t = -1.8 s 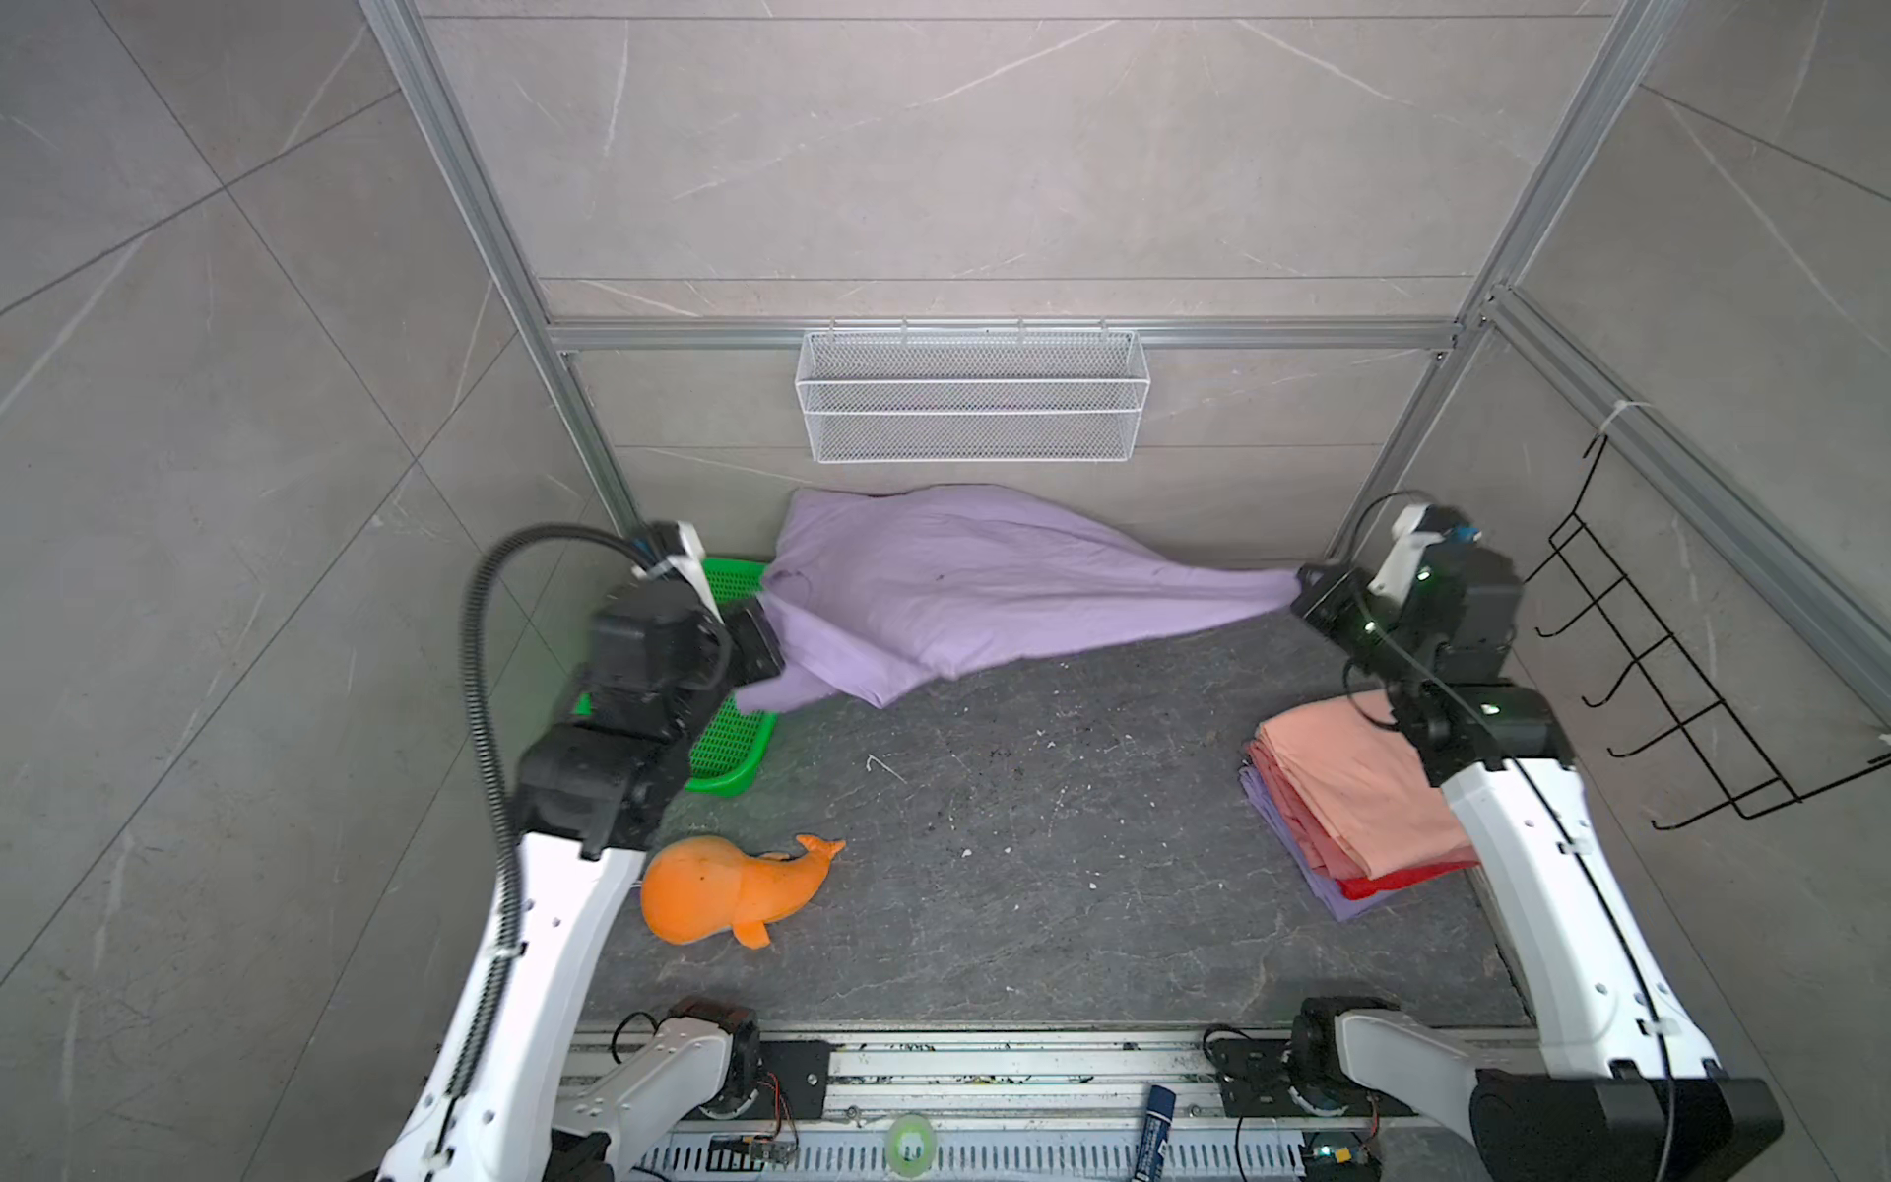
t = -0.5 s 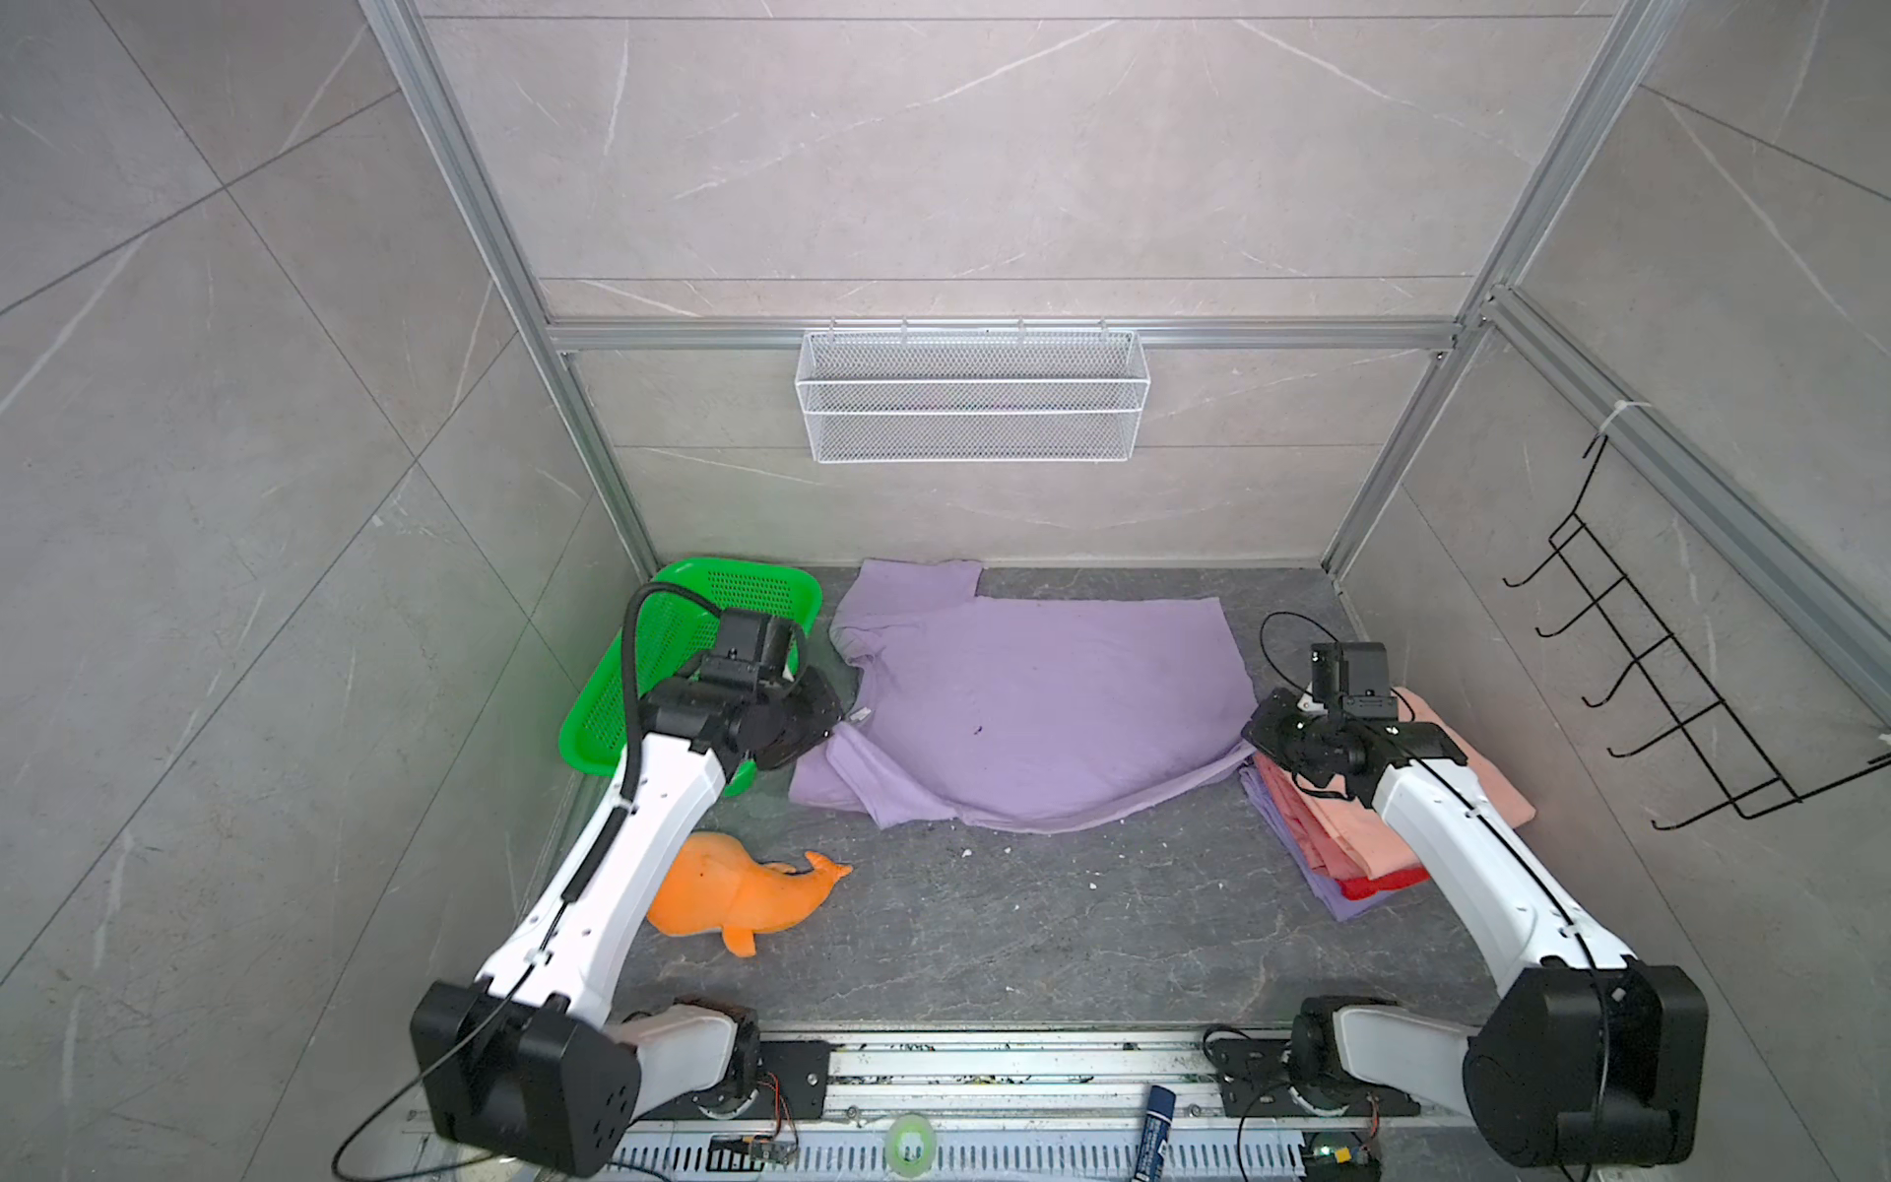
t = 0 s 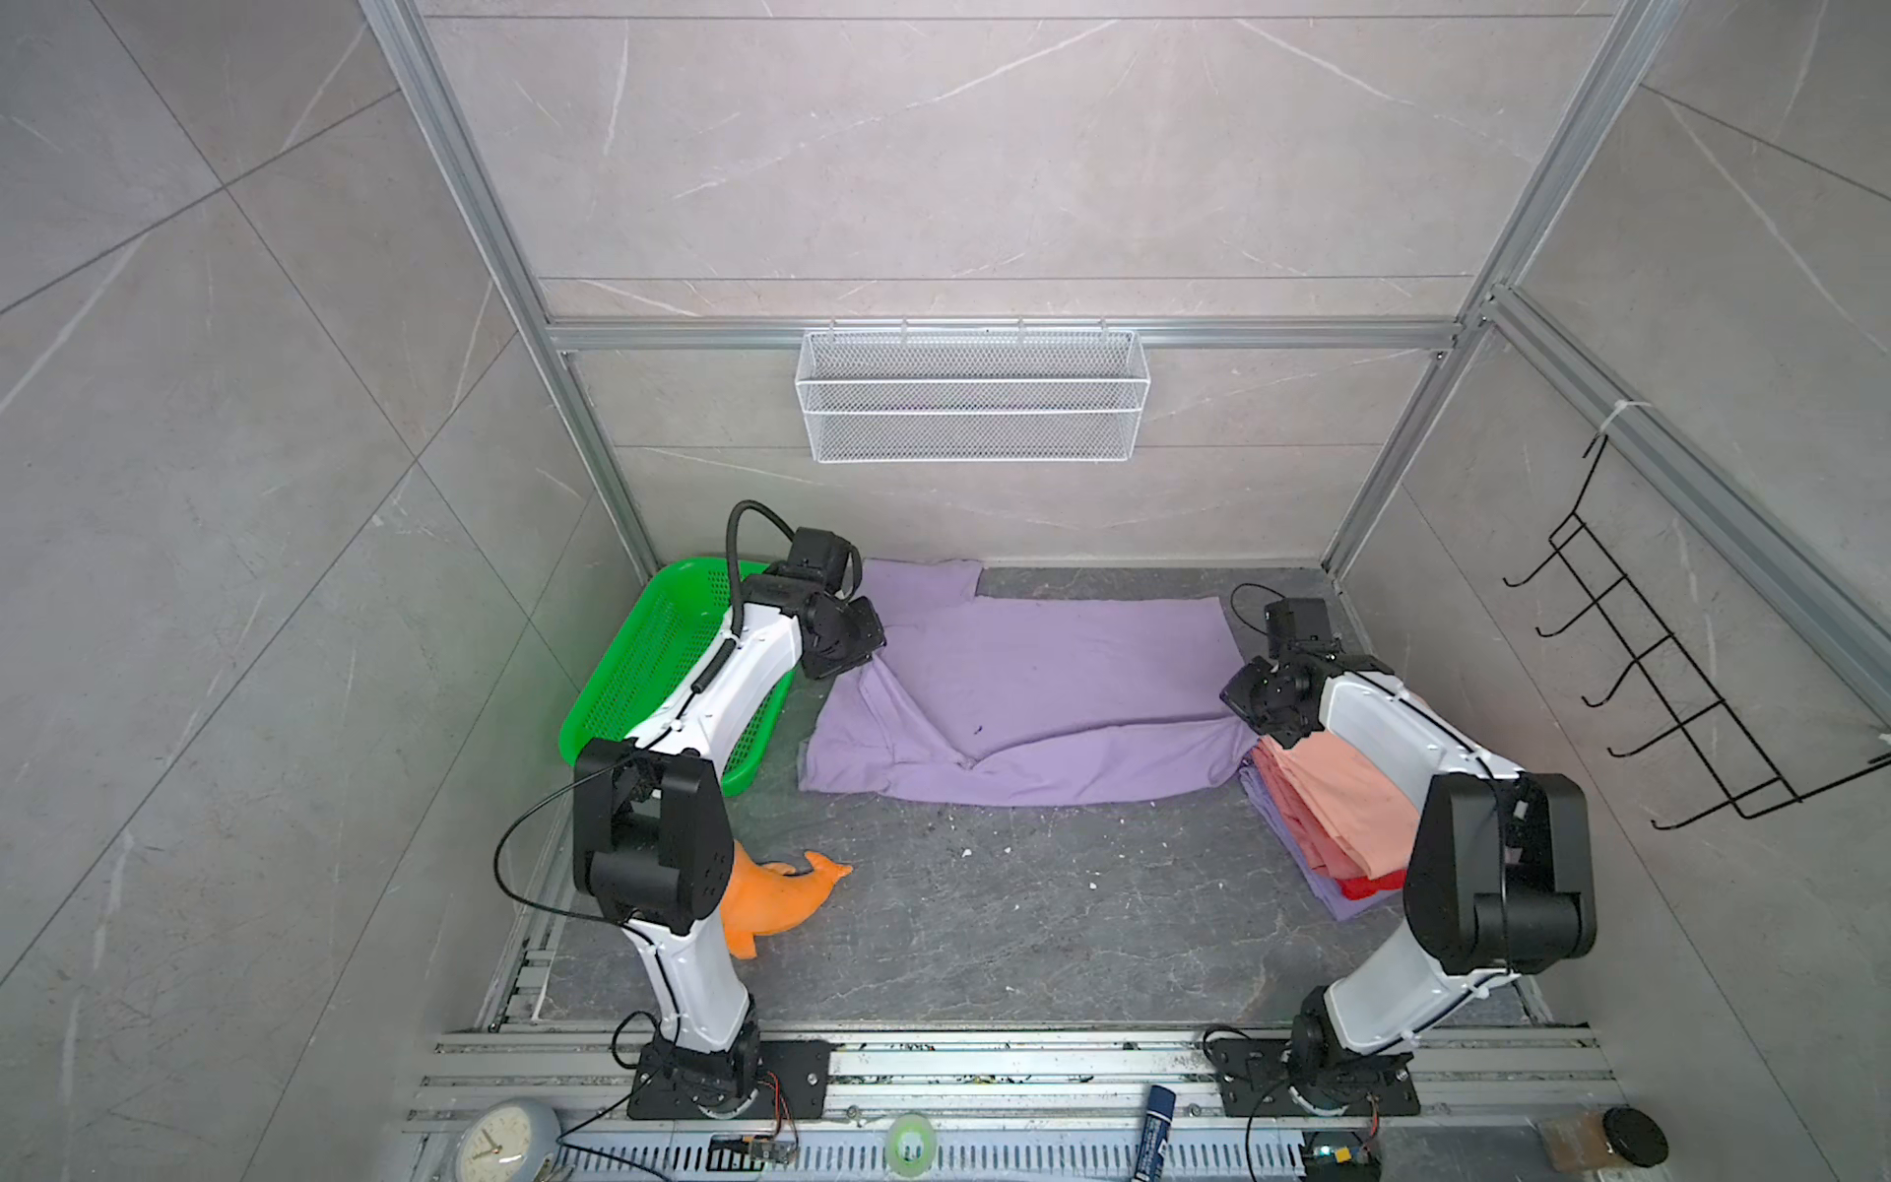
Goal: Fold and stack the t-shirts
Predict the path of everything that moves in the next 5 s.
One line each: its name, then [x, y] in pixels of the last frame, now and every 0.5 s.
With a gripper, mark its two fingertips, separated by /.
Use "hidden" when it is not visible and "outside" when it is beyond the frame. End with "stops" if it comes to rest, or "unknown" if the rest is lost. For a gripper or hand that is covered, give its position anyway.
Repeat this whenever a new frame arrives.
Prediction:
purple t-shirt: [1019, 694] [1019, 689] [1004, 621] [1051, 609] [1061, 606] [1034, 526] [1030, 561] [1019, 715] [1022, 704] [1019, 685] [1019, 678]
robot's left gripper: [866, 652]/[867, 651] [861, 625]/[862, 624] [821, 518]/[823, 518] [605, 351]/[609, 352] [776, 294]/[779, 293] [769, 288]/[771, 288] [801, 586]/[803, 585] [819, 804]/[820, 803] [839, 717]/[840, 716] [862, 643]/[864, 642] [867, 628]/[868, 627]
robot's right gripper: [1246, 710]/[1247, 711] [1244, 702]/[1245, 703] [1298, 540]/[1299, 541] [1577, 303]/[1578, 304] [1372, 297]/[1373, 298] [1380, 270]/[1382, 271] [1289, 586]/[1291, 587] [1246, 767]/[1247, 768] [1261, 755]/[1262, 756] [1248, 718]/[1249, 719] [1249, 707]/[1250, 708]

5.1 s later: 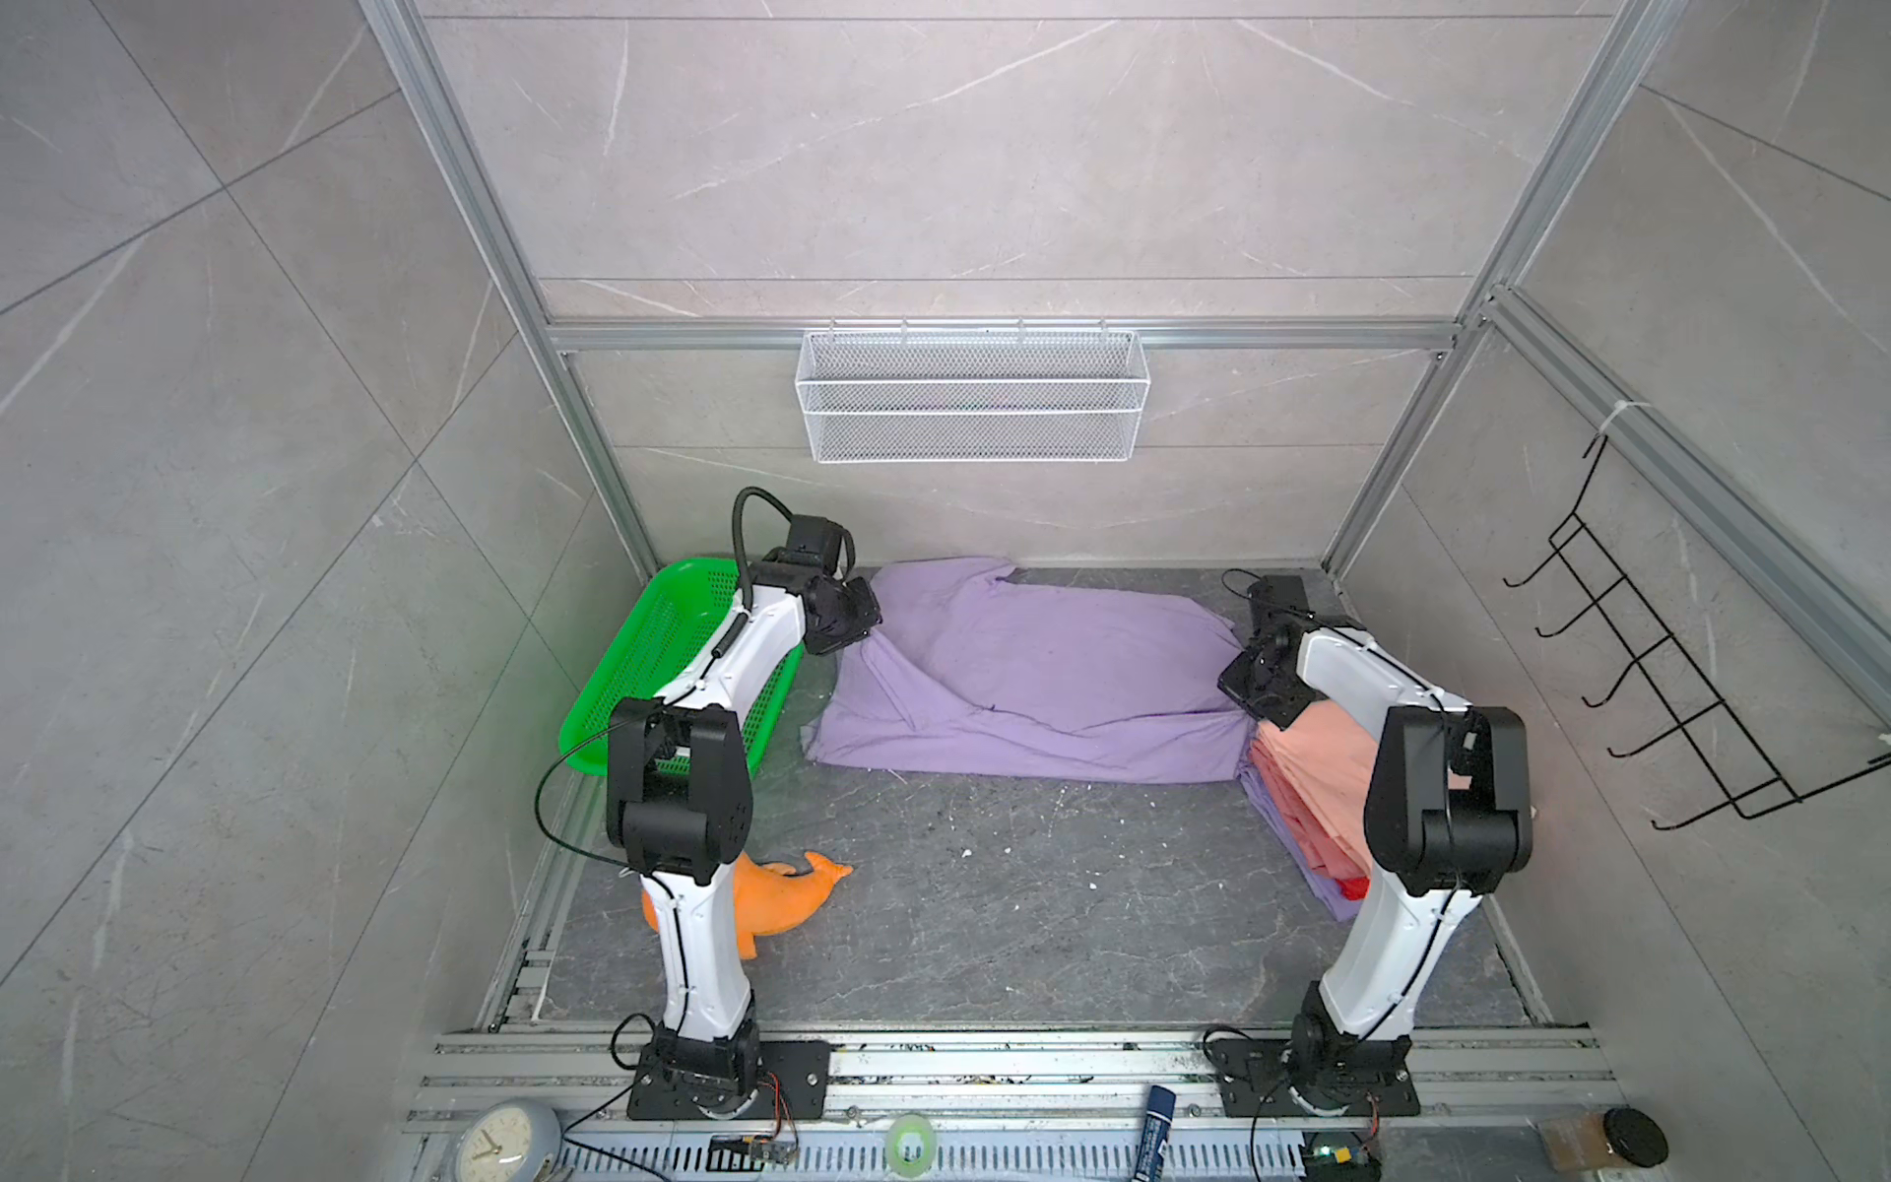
purple t-shirt: [1019, 677] [1028, 671] [1020, 726] [1019, 730] [1019, 730] [1019, 738] [1018, 761] [1013, 780] stops
robot's left gripper: [865, 627]/[867, 626] [819, 688]/[823, 686] [795, 706]/[830, 682] [884, 641]/[916, 623] [908, 630]/[936, 614] [896, 664]/[923, 646] [875, 735]/[903, 716] [873, 604]/[907, 593] [868, 651]/[903, 644] [847, 643]/[883, 638] [869, 642]/[881, 639]
robot's right gripper: [1249, 707]/[1250, 708] [1275, 730]/[1282, 735] [1286, 702]/[1325, 729] [1195, 622]/[1224, 648] [1152, 622]/[1178, 648] [1144, 644]/[1170, 670] [1156, 710]/[1185, 738] [1169, 609]/[1205, 639] [1198, 618]/[1242, 650] [1199, 651]/[1244, 678] [1206, 667]/[1215, 673]

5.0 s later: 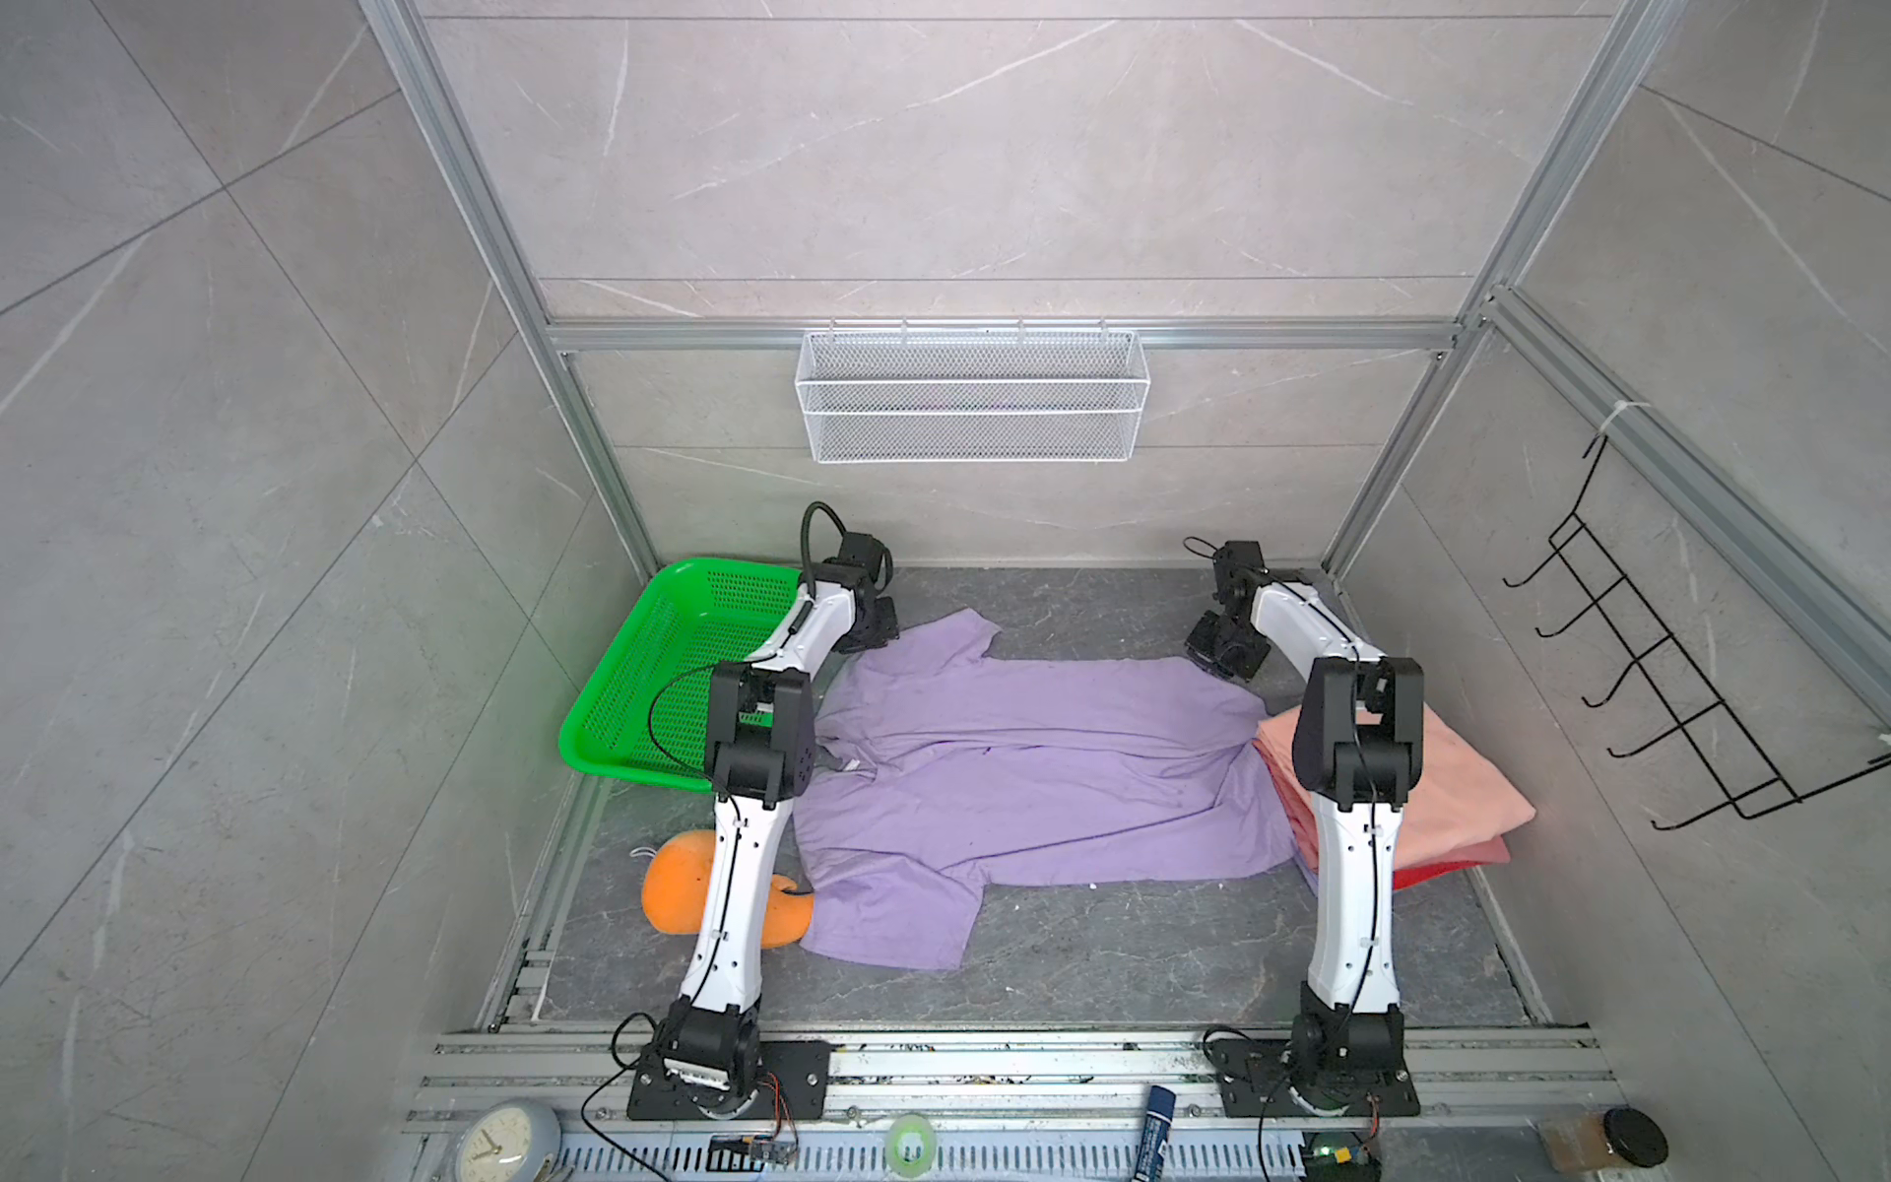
robot's left gripper: [871, 641]/[880, 639] [873, 631]/[874, 631] [855, 562]/[857, 562] [850, 593]/[852, 593] [806, 652]/[829, 646] [829, 614]/[858, 607] [851, 666]/[877, 659] [831, 675]/[854, 668] [839, 670]/[858, 663] stops
robot's right gripper: [1206, 668]/[1214, 672] [1221, 639]/[1222, 640] [1246, 582]/[1247, 582] [1252, 598]/[1254, 599] [1265, 666]/[1303, 684] [1251, 631]/[1286, 654] [1189, 663]/[1220, 689] [1188, 670]/[1219, 695] [1190, 675]/[1222, 701] [1192, 684]/[1224, 709] [1193, 696]/[1226, 721]

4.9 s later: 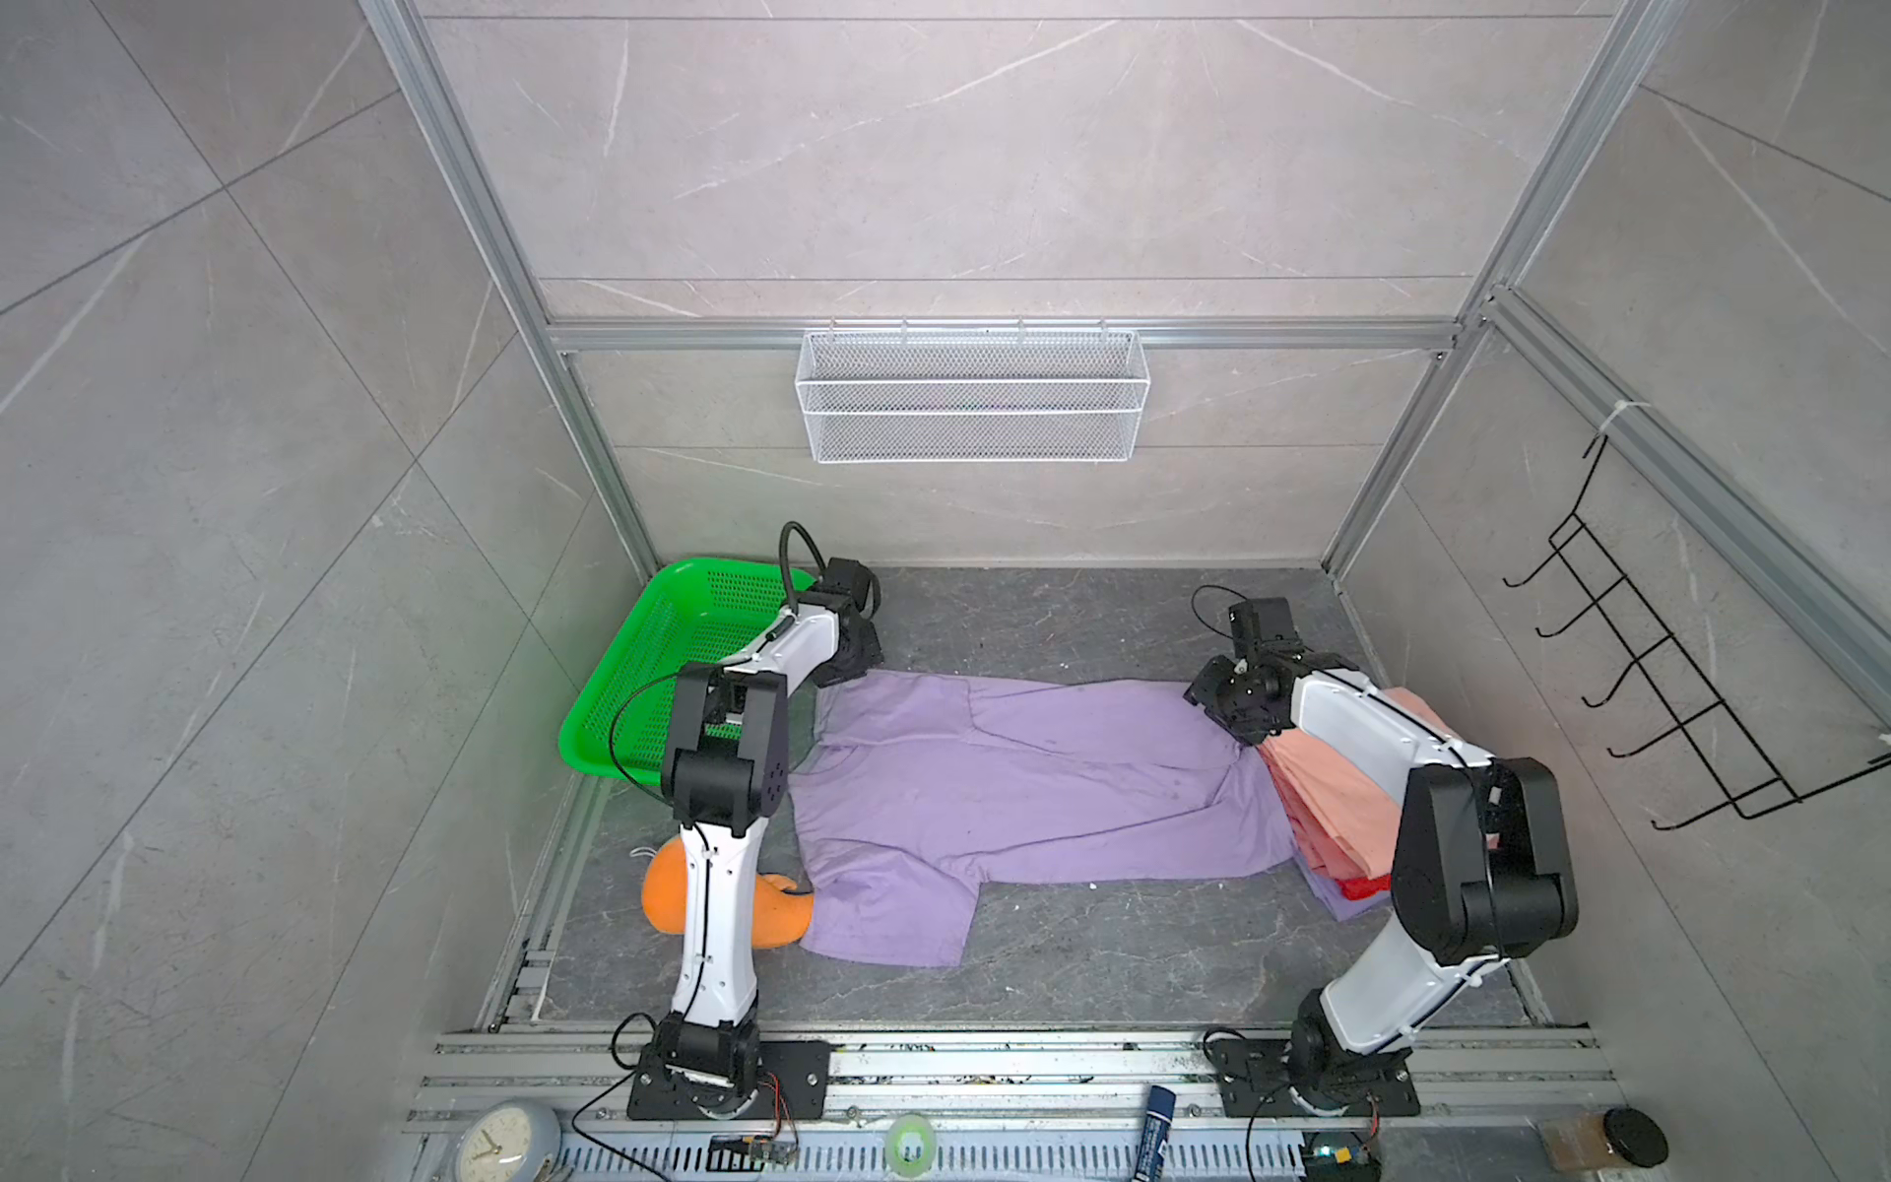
robot's left gripper: [850, 669]/[851, 668] [848, 640]/[849, 640] [849, 711]/[850, 711] [790, 793]/[822, 786] [900, 739]/[927, 734] [924, 740]/[946, 735] [940, 740]/[941, 740] [957, 784]/[974, 781] [914, 735]/[940, 729] [904, 747]/[930, 740] [900, 695]/[924, 685]
robot's right gripper: [1193, 695]/[1225, 720] [1193, 694]/[1226, 720] [1190, 693]/[1223, 717] [1184, 694]/[1217, 717] [1191, 688]/[1225, 712] [1204, 694]/[1240, 720] [1206, 702]/[1243, 727] [1208, 702]/[1245, 726] [1196, 701]/[1231, 726] [1163, 711]/[1197, 734] [1143, 665]/[1172, 688]

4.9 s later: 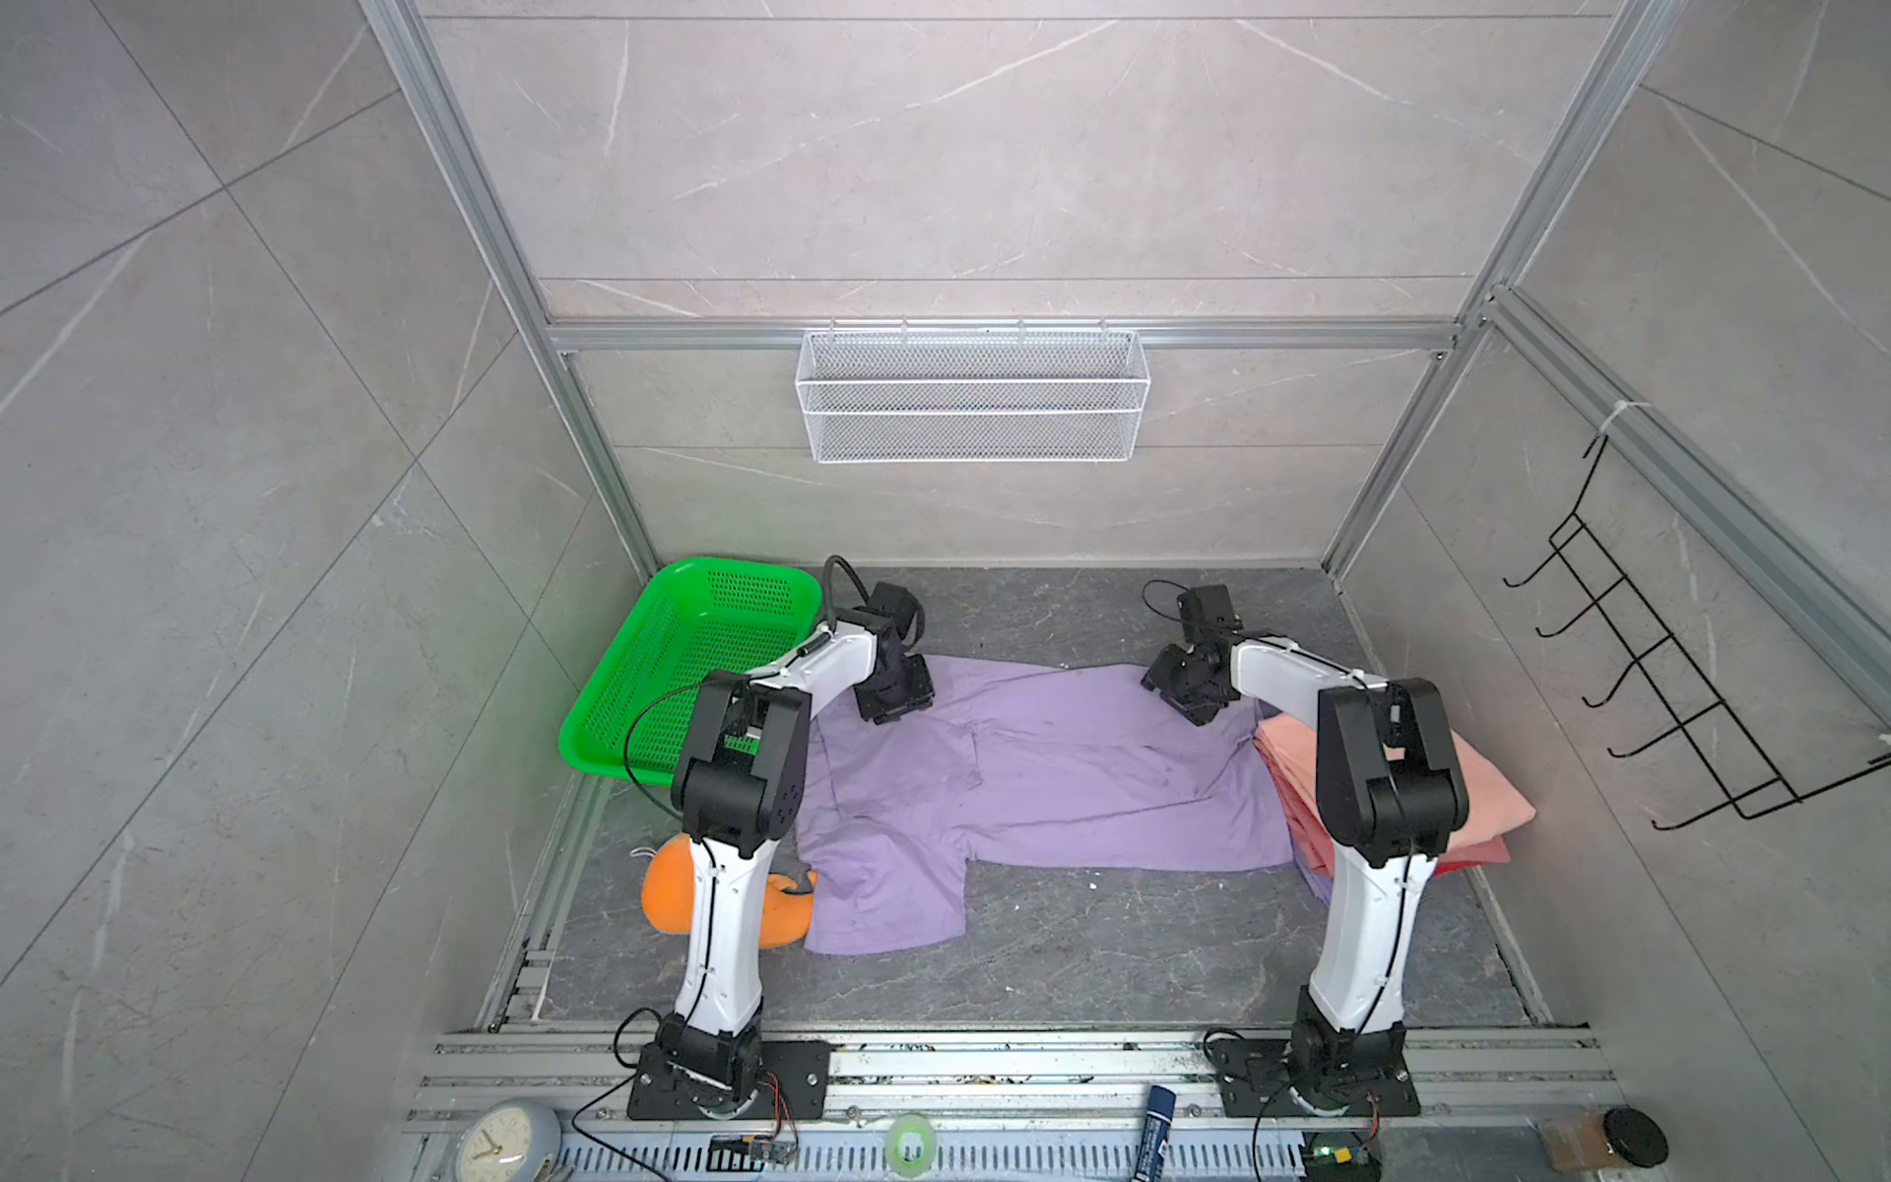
purple t-shirt: [1013, 780] [1006, 711] [1004, 697] [1004, 697] [1004, 697] [1004, 697] [1004, 696] [1005, 691] [1011, 687] [1019, 664] [1020, 647]
robot's left gripper: [899, 715]/[923, 706] [900, 640]/[922, 630] [882, 611]/[909, 601] [838, 794]/[870, 779] [832, 875]/[864, 853] [854, 849]/[861, 844] [851, 829]/[853, 828] [848, 814]/[850, 813] [852, 790]/[854, 789] [849, 645]/[851, 645] [839, 583]/[841, 582]
robot's right gripper: [1149, 685]/[1179, 707] [1122, 601]/[1148, 621] [1140, 586]/[1173, 607] [1207, 733]/[1249, 768] [1217, 751]/[1258, 788] [1222, 758]/[1258, 803] [1228, 744]/[1253, 777] [1243, 745]/[1264, 774] [1250, 740]/[1251, 741] [1248, 674]/[1249, 675] [1242, 643]/[1242, 644]

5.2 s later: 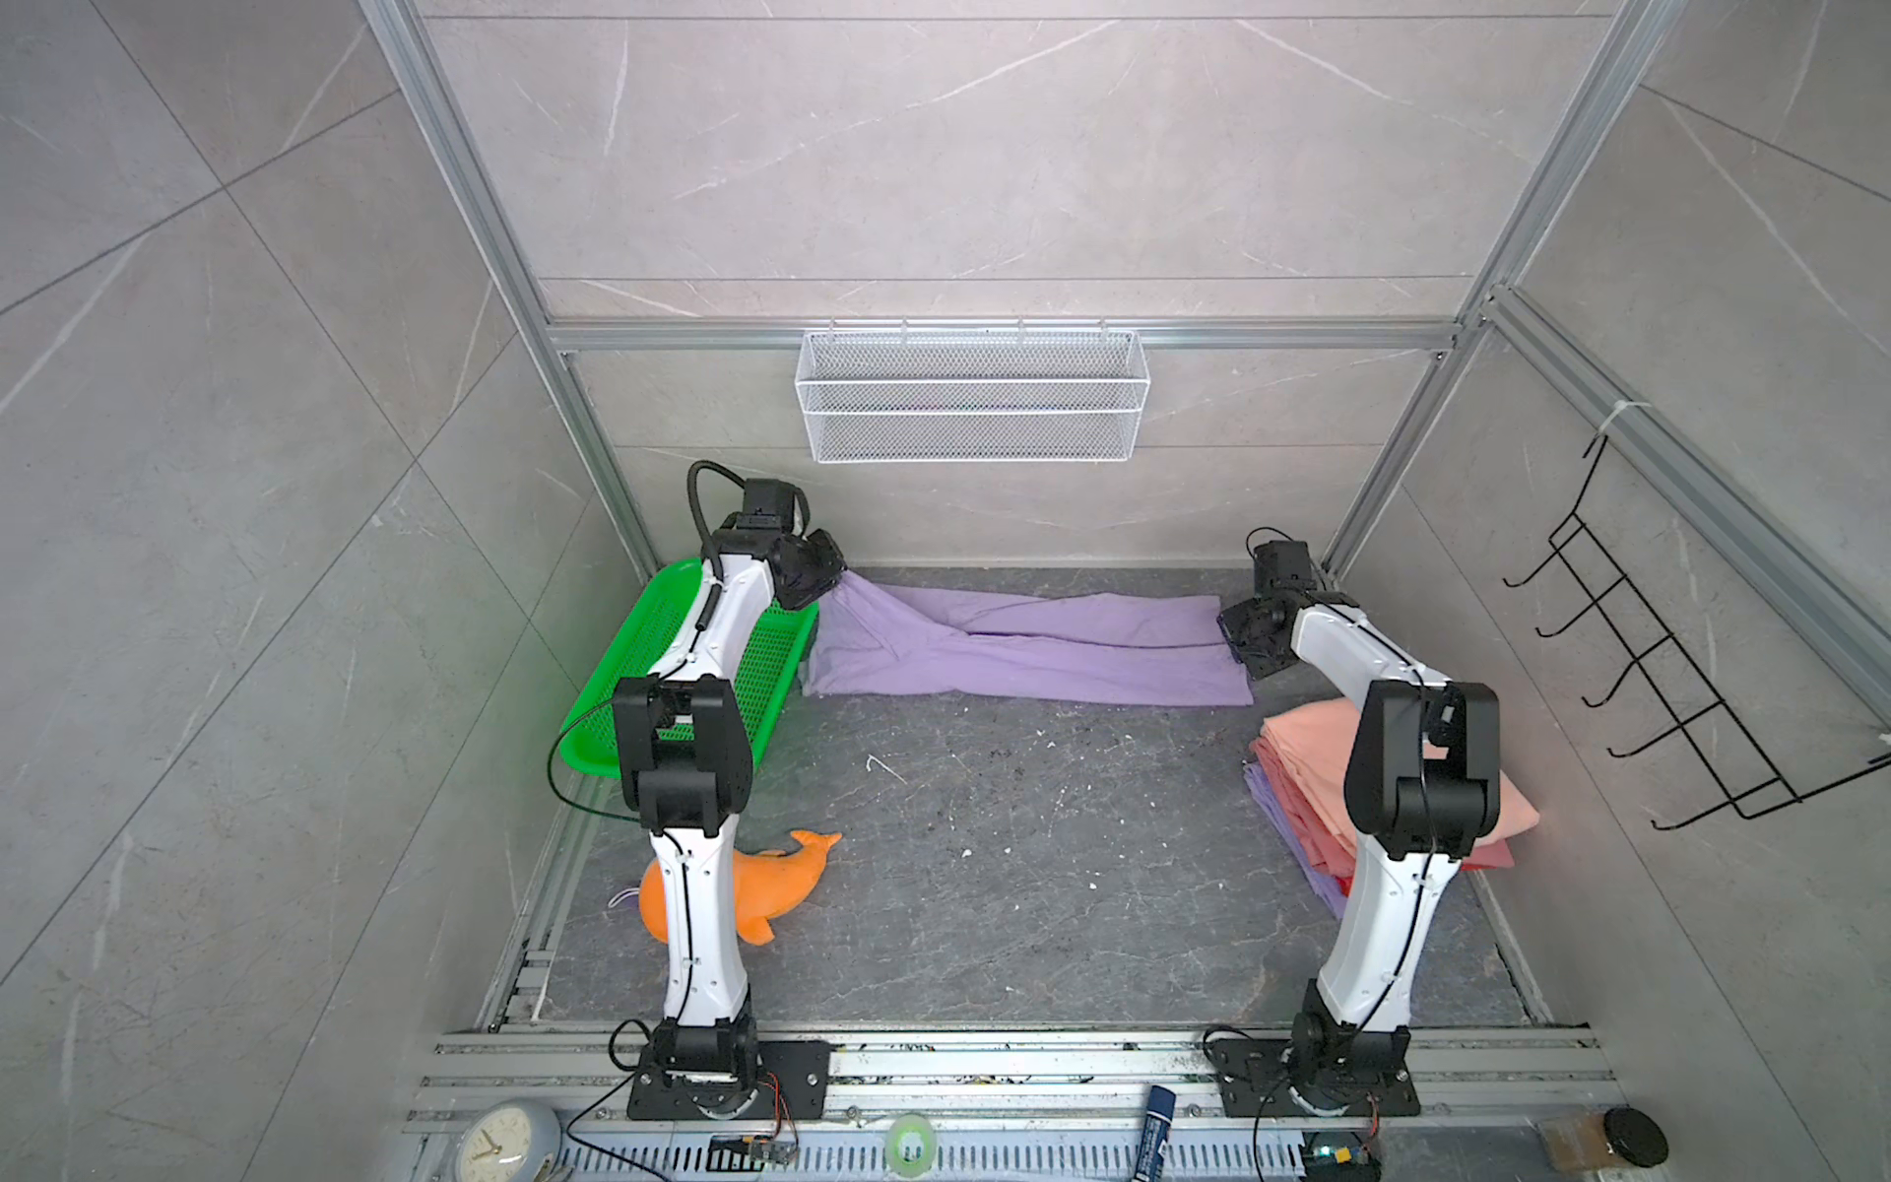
purple t-shirt: [1019, 644] [1022, 646] [1022, 647] [1022, 647] [1022, 647] [1022, 647] [1025, 647] [1023, 647] [1024, 645] [1032, 686] [1040, 733]
robot's left gripper: [840, 576]/[841, 575] [831, 580]/[859, 559] [878, 649]/[905, 632] [893, 676]/[916, 663] [906, 663]/[919, 655] [927, 639]/[928, 639] [947, 590]/[974, 577] [885, 620]/[921, 606] [864, 663]/[898, 641] [881, 635]/[912, 612] [939, 619]/[972, 602]
robot's right gripper: [1238, 645]/[1239, 647] [1228, 600]/[1252, 640] [1250, 637]/[1280, 681] [1258, 659]/[1294, 707] [1256, 648]/[1294, 694] [1253, 647]/[1295, 697] [1251, 661]/[1293, 712] [1164, 642]/[1203, 685] [1113, 619]/[1148, 654] [1057, 687]/[1098, 718] [981, 798]/[1038, 810]

